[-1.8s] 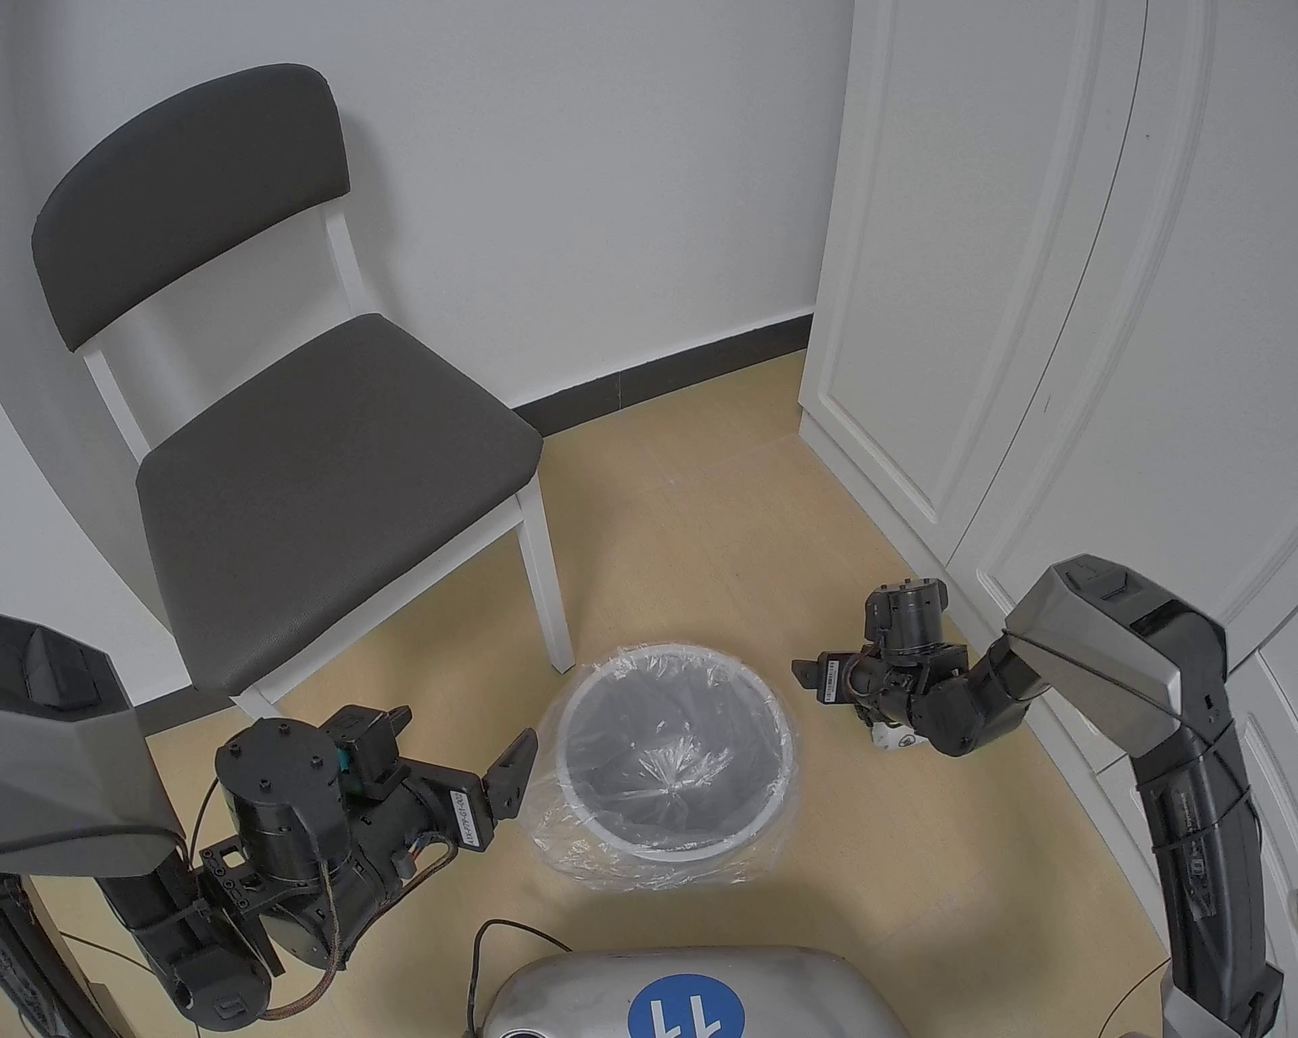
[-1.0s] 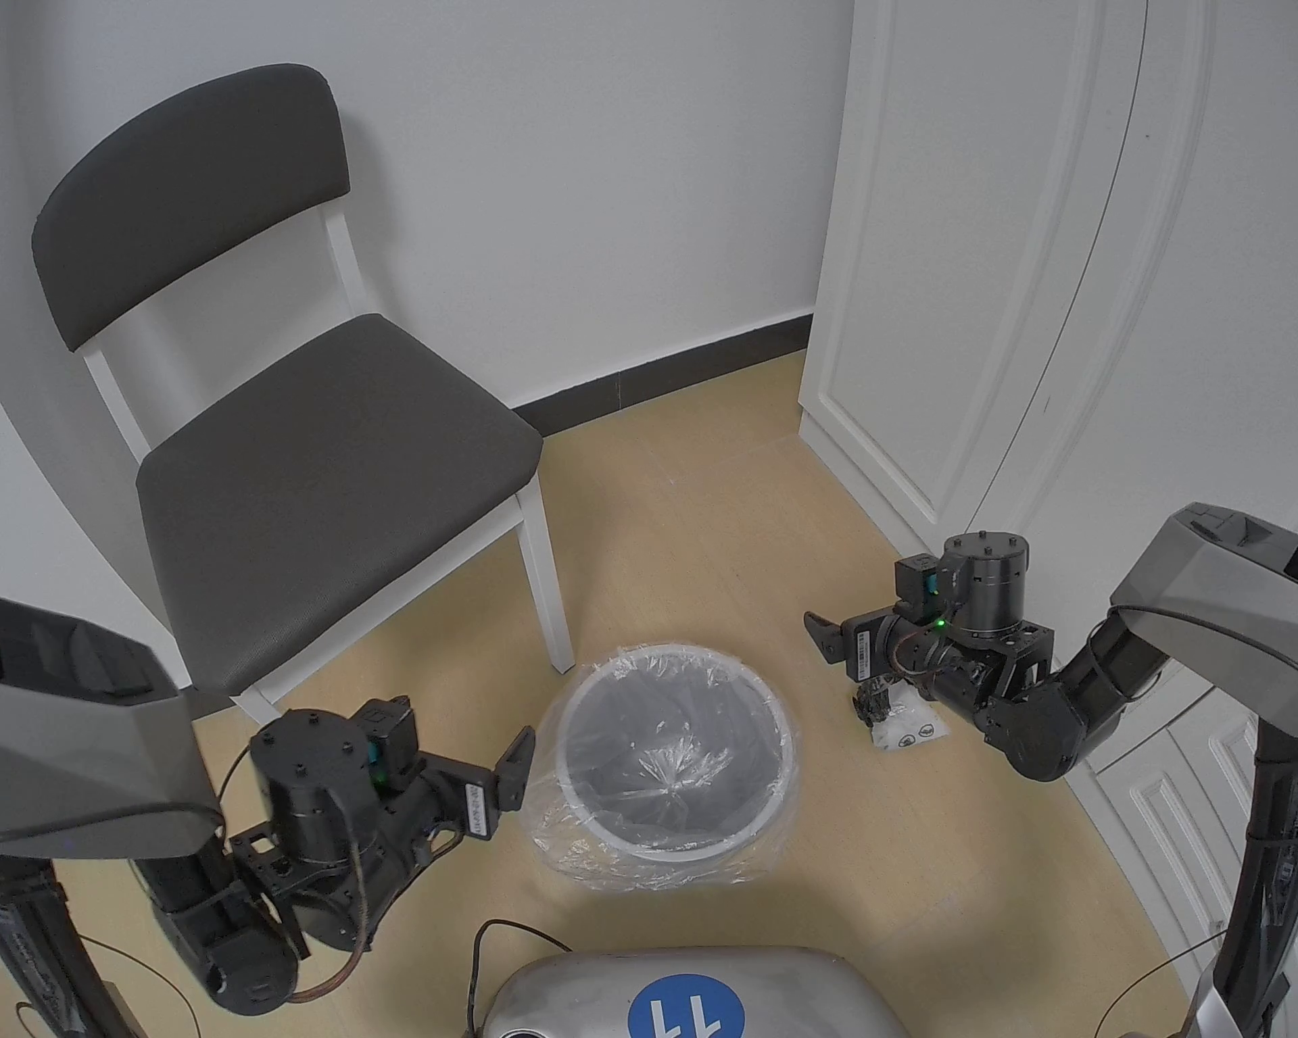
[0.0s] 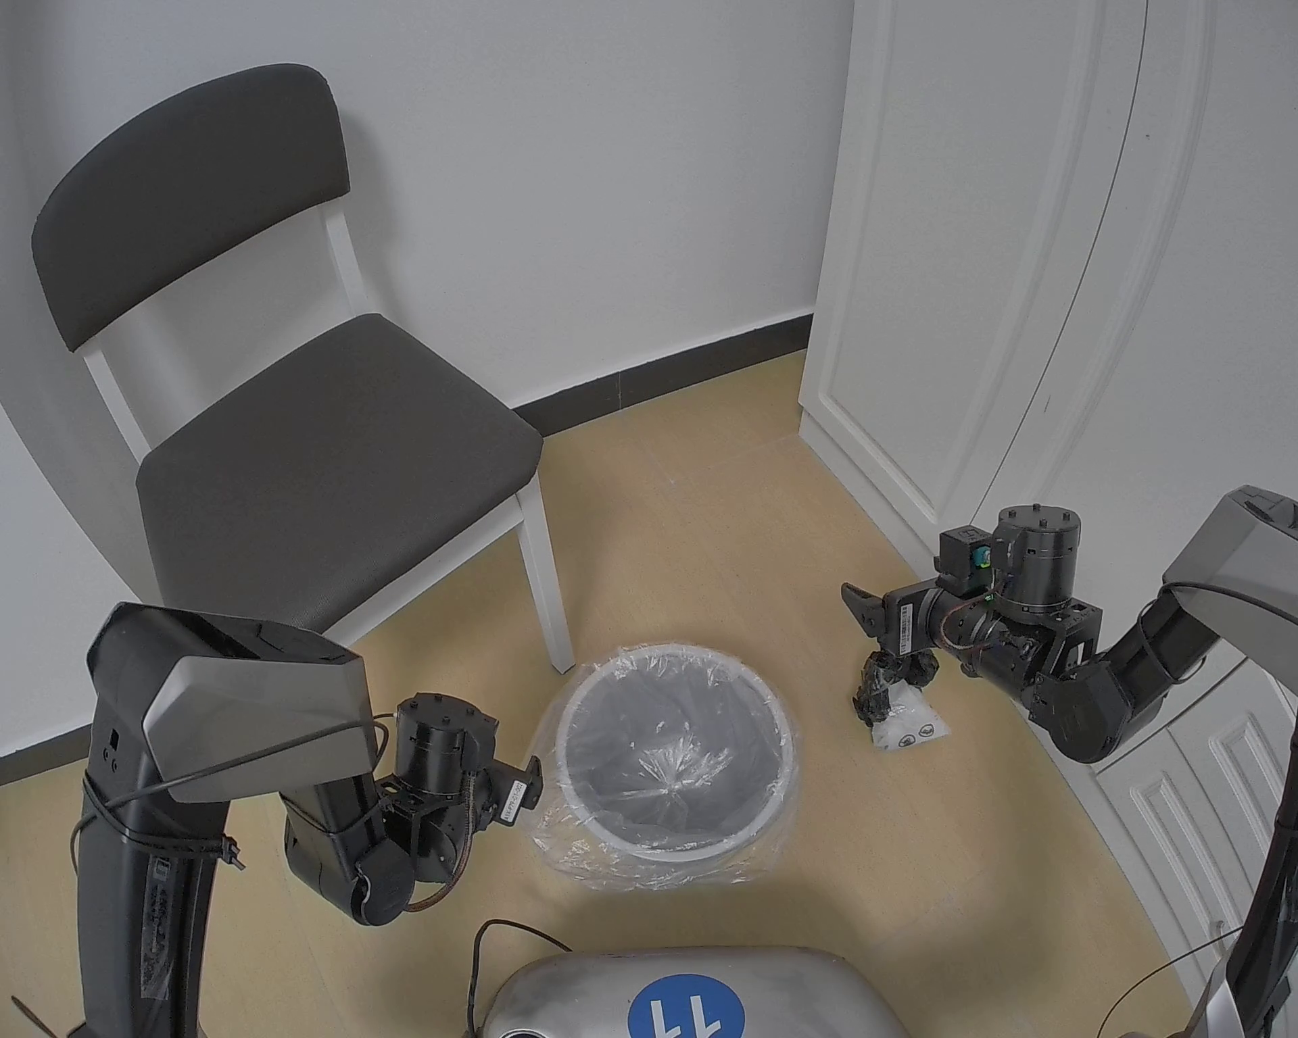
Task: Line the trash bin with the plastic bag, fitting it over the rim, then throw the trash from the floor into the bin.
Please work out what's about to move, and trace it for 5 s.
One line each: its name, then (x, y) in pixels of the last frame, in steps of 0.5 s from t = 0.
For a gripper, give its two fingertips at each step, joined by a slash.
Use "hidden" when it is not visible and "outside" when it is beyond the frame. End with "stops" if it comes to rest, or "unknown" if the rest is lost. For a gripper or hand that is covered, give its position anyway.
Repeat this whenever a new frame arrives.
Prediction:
gray trash bin with white rim: (675, 754) (681, 751) (690, 744) (708, 726) stops
clear plastic bag: (663, 768) (672, 764) (683, 757) (698, 739) (701, 736) (702, 736) stops
robot's left gripper: (440, 721)/(530, 760) (471, 738)/(556, 781) (489, 733)/(567, 774) (507, 675)/(584, 710) (502, 675)/(578, 706) (483, 665)/(563, 696) (482, 676)/(564, 716) (516, 720)/(588, 777) (519, 686)/(591, 736) (514, 676)/(585, 723) (508, 684)/(582, 729)
robot's right gripper: (849, 588)/(936, 562) (851, 590)/(936, 566) (858, 593)/(941, 570) (856, 603)/(939, 580) (849, 616)/(931, 590) (848, 619)/(930, 593) (849, 617)/(931, 591) (848, 618)/(930, 592) (847, 623)/(929, 596) (844, 635)/(925, 607) (842, 638)/(923, 610)

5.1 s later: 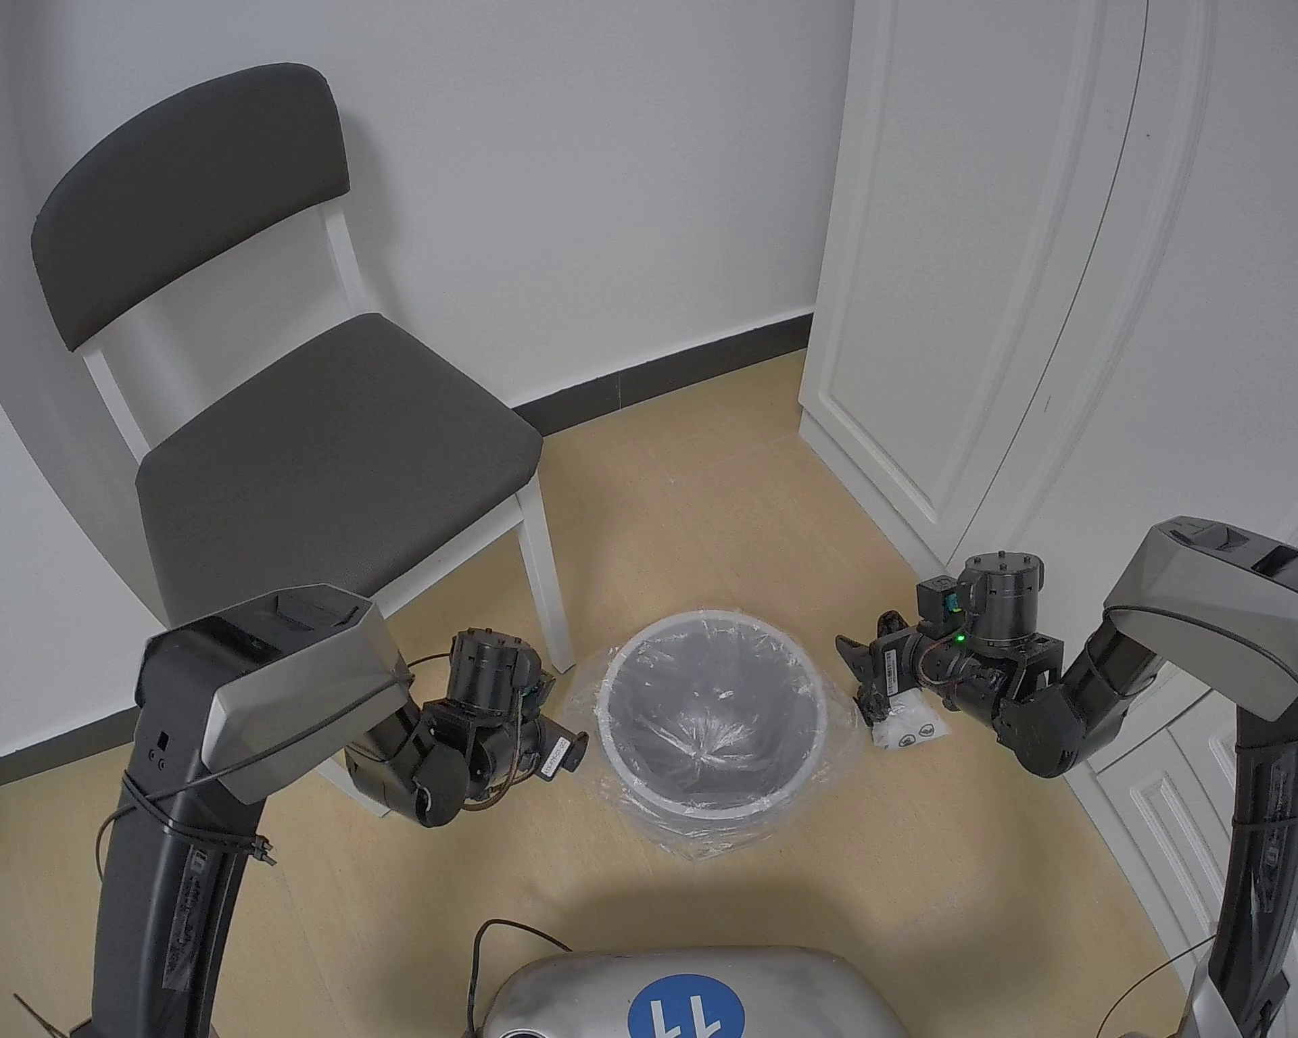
robot's left gripper: (504, 689)/(580, 735) (486, 689)/(568, 738) (468, 638)/(565, 682) (434, 634)/(541, 680) (365, 606)/(481, 637) (302, 611)/(418, 630) (285, 662)/(397, 681) (279, 676)/(392, 698) stops
robot's right gripper: (842, 639)/(923, 610) (842, 641)/(923, 611) (820, 674)/(901, 637) (810, 678)/(898, 659) (904, 647)/(981, 646) (923, 584)/(992, 592) (887, 598)/(951, 605) (854, 627)/(917, 634) (864, 625)/(927, 630) (864, 633)/(925, 638) (865, 642)/(924, 645)

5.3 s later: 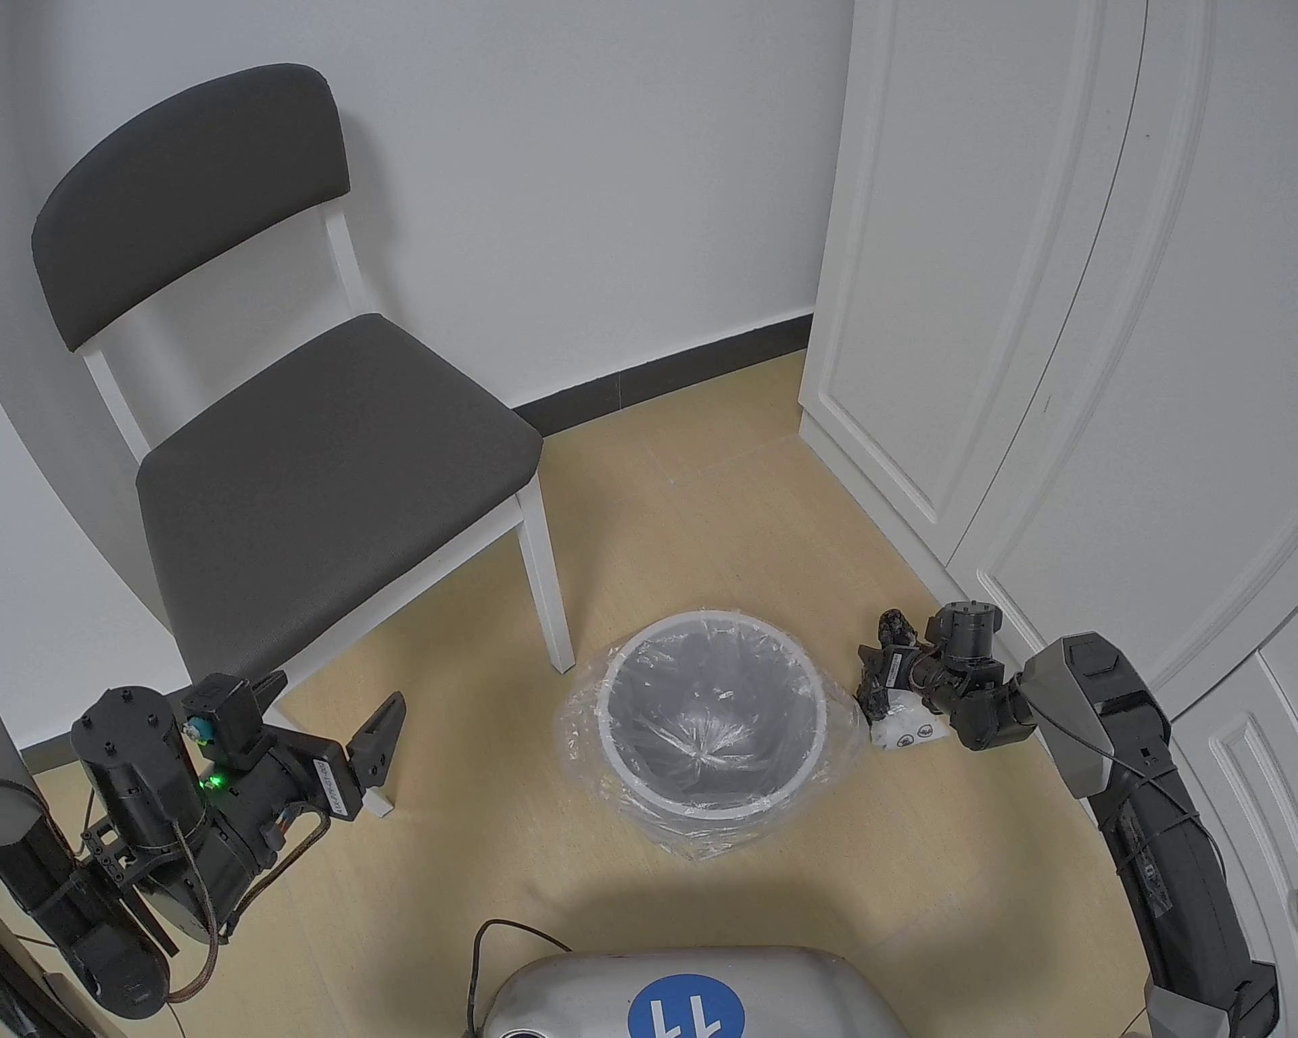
crumpled black plastic: (894, 665) (882, 669) (886, 650) (889, 630) (898, 593) (912, 543) (838, 549) (761, 553) (709, 609) (699, 663) (699, 701)
white printed wrapper: (907, 716) (900, 716) (901, 698) (902, 680) (914, 650) (933, 612) (867, 630) (780, 630) (724, 676) (712, 722) (711, 755)
robot's left gripper: (284, 680)/(396, 699) (273, 669)/(386, 687) (169, 580)/(279, 586) (57, 454)/(158, 431) (38, 437)/(139, 418) (45, 451)/(147, 438) (71, 471)/(177, 467) (82, 486)/(189, 486) (86, 492)/(194, 495) stops
robot's right gripper: (863, 648)/(923, 654) (893, 654)/(897, 654) (896, 648)/(899, 648) (900, 621)/(904, 622) (931, 566)/(935, 568) (943, 514)/(946, 516) (869, 520)/(873, 523) (791, 521)/(796, 524) (737, 576)/(741, 579) (722, 668)/(726, 670) (724, 680)/(728, 681)

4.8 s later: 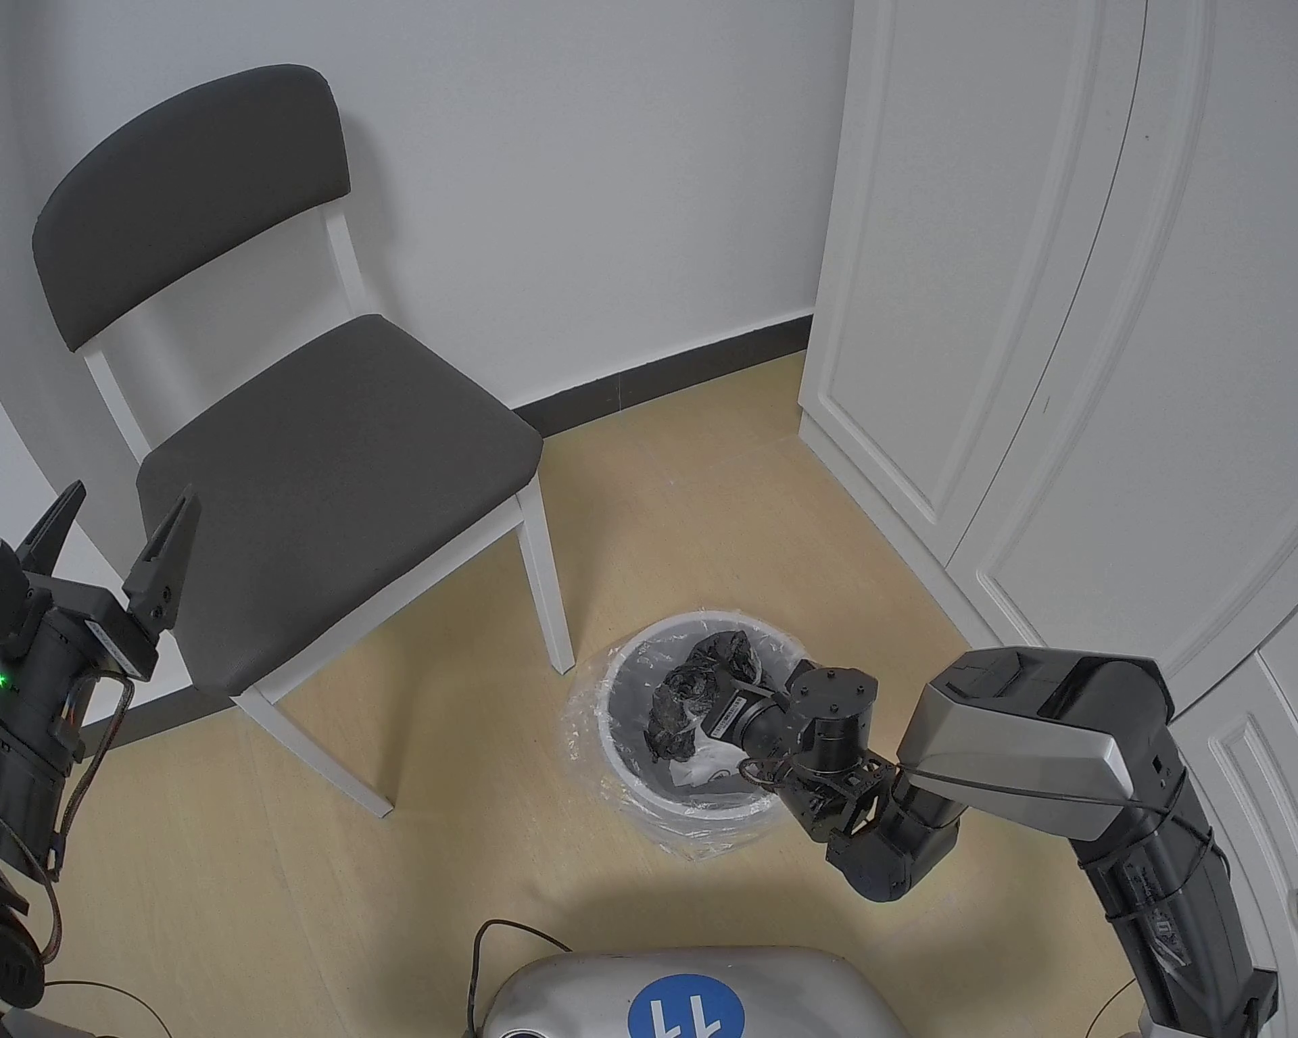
crumpled black plastic: (698, 693) (702, 712) (706, 726) (698, 726) (690, 726) stops
white printed wrapper: (710, 748) (714, 766) (716, 774) stops
robot's left gripper: (81, 491)/(188, 495) (88, 496)/(197, 503) (90, 499)/(198, 508) (89, 499)/(197, 507) (89, 499)/(197, 507) (89, 499)/(197, 507) (81, 498)/(191, 511) (36, 521)/(144, 540) outside/(96, 605) outside outside
robot's right gripper: (721, 671)/(726, 673) (724, 692)/(728, 693) (726, 704)/(730, 705) (701, 699)/(752, 709) (689, 691)/(763, 707) (712, 664)/(800, 655) (815, 626)/(912, 602) (956, 610)/(1054, 598) (1140, 567)/(1227, 580) outside outside

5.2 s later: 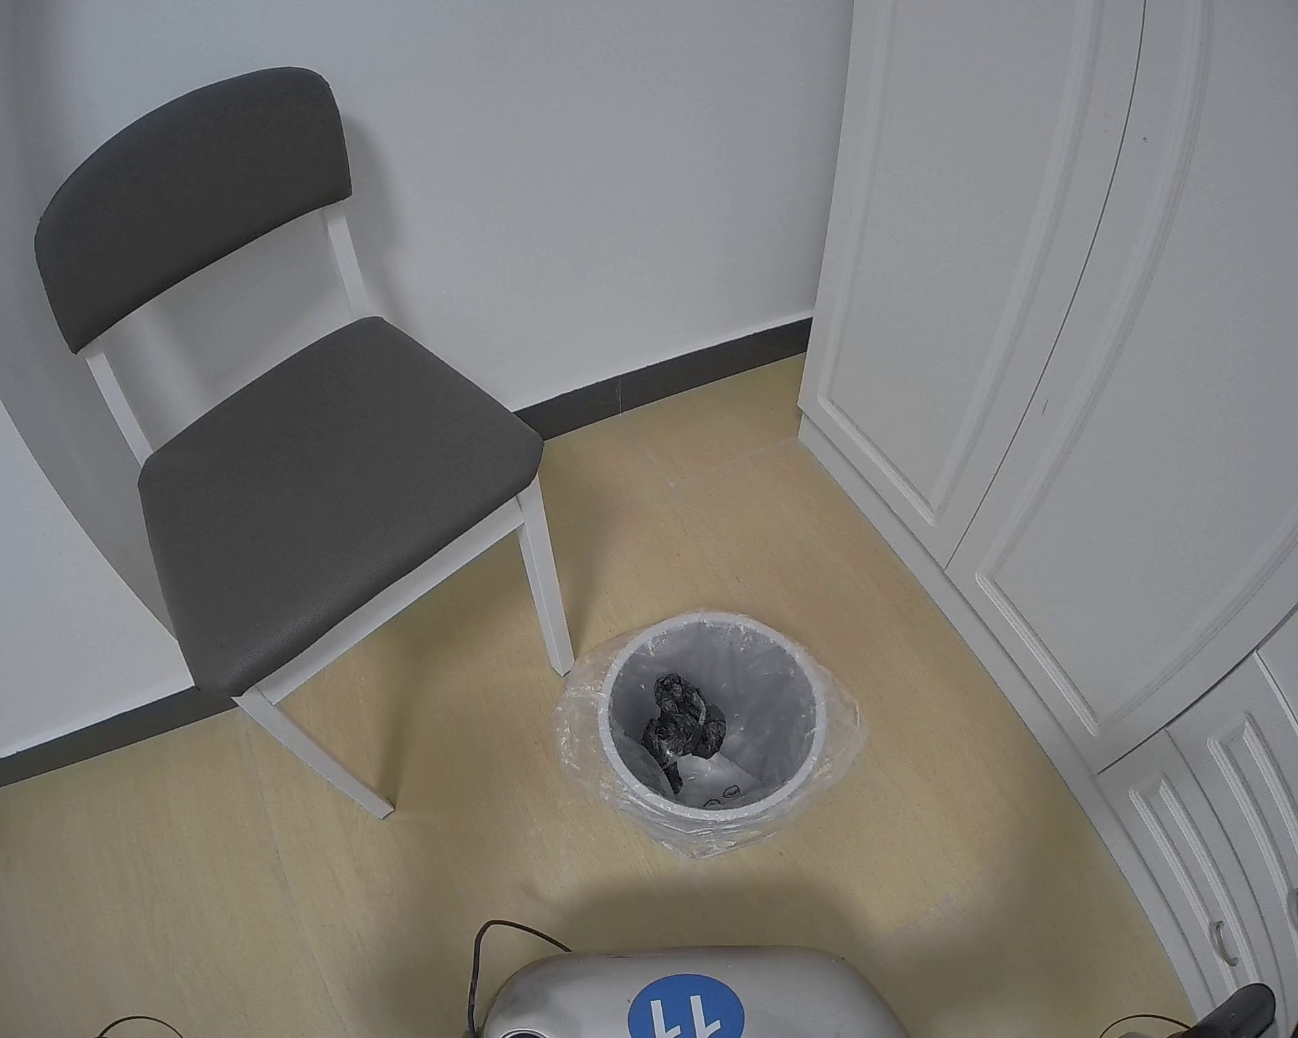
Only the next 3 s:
robot's left gripper: outside outside outside outside/(76, 860) (44, 862)/(130, 900) (57, 870)/(147, 915) (55, 869)/(147, 914)
robot's right gripper: outside outside (1230, 862)/(1294, 819) (1221, 871)/(1283, 826) (1232, 859)/(1294, 825) (1213, 879)/(1282, 834) (1209, 883)/(1277, 837)

